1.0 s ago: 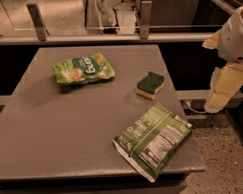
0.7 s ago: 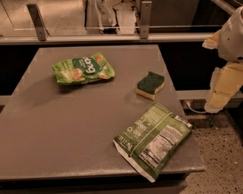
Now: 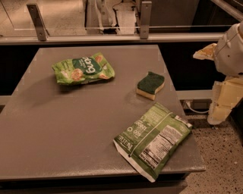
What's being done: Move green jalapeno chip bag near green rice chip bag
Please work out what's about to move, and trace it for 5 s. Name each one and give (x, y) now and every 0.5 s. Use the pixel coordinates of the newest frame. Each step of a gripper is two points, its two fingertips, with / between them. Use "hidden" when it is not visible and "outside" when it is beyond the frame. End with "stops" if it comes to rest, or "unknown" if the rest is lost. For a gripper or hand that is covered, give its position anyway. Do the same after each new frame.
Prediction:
green jalapeno chip bag: (153, 139) (153, 139) (153, 139) (153, 139) (153, 142) (154, 144) (154, 141) (153, 138) (151, 123) (146, 102) (140, 87)
robot gripper: (194, 56)/(213, 123) (173, 71)/(210, 135) (160, 86)/(201, 144) (151, 103)/(190, 152) (152, 115)/(182, 151) (157, 122)/(176, 145) (161, 124)/(173, 138) (161, 119)/(173, 134) (158, 103)/(170, 117) (153, 83)/(164, 96) (147, 70)/(157, 82)

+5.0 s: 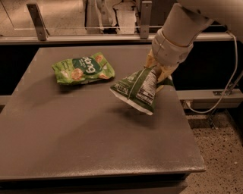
green jalapeno chip bag: (140, 87) (134, 78) (126, 72) (122, 66) (117, 61) (110, 58) (105, 60) (102, 63) (103, 65) (111, 77) (112, 81)
robot gripper: (147, 70)/(157, 82) (141, 61)/(151, 73) (134, 55)/(143, 67) (128, 50)/(138, 62) (123, 45)/(133, 57) (117, 42)/(127, 54) (111, 44)/(121, 56) (108, 47)/(118, 58) (107, 48)/(118, 59) (101, 34)/(122, 71) (99, 26)/(125, 76)

